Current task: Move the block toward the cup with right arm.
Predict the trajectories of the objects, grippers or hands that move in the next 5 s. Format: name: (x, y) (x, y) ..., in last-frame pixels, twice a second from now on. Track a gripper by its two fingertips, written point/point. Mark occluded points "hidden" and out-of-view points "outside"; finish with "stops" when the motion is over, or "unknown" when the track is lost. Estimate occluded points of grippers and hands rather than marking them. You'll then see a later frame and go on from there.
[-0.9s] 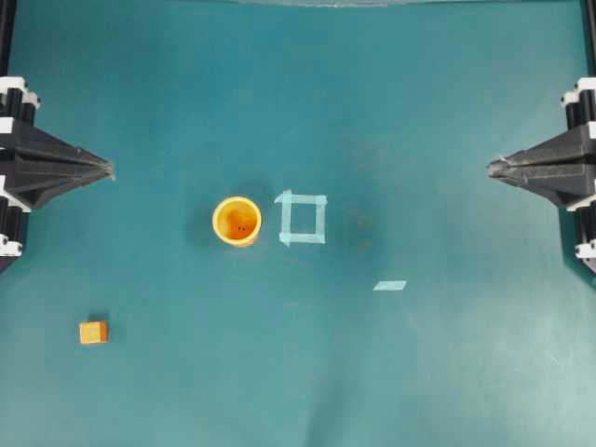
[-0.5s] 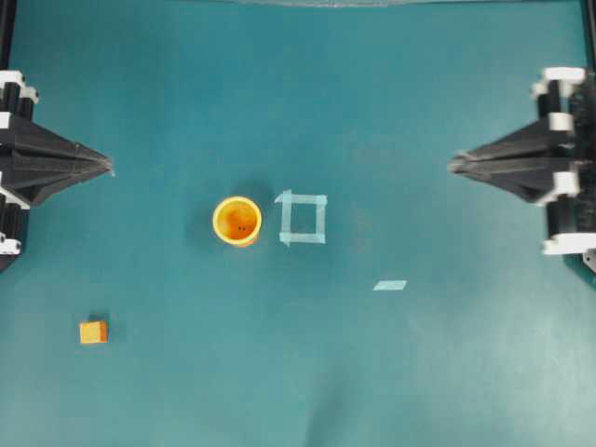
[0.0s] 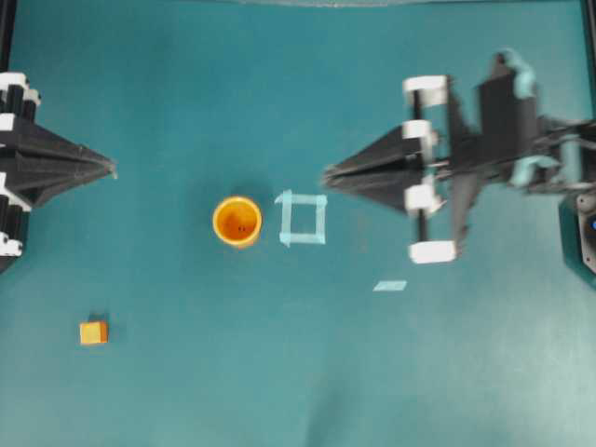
robot's right gripper: (325, 206)/(323, 162) (206, 268)/(202, 195) (146, 306)/(141, 228) (104, 331)/(100, 258) (75, 365)/(72, 295) (74, 369)/(73, 304) (76, 370)/(75, 307) (81, 369)/(79, 308) (88, 374)/(86, 314) (87, 367)/(85, 323) (75, 344)/(74, 297)

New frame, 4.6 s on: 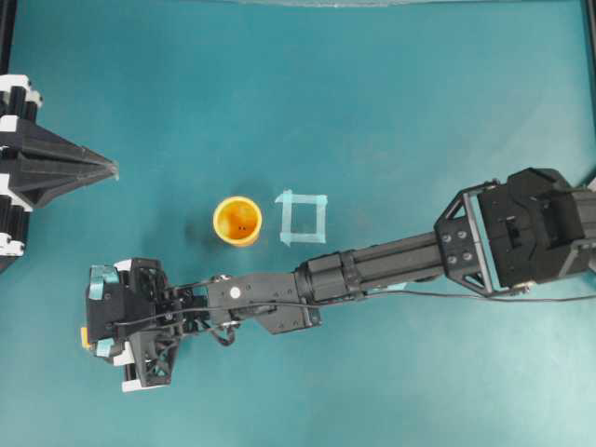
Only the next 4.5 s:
orange block: (94, 337) hidden hidden hidden (224, 212) (229, 210) (231, 198) stops
robot's right gripper: (89, 367)/(88, 323) (69, 325)/(69, 277) (103, 295)/(104, 248) (161, 280)/(161, 232) (217, 243)/(219, 197) (225, 241)/(227, 194) (224, 223)/(229, 177) stops

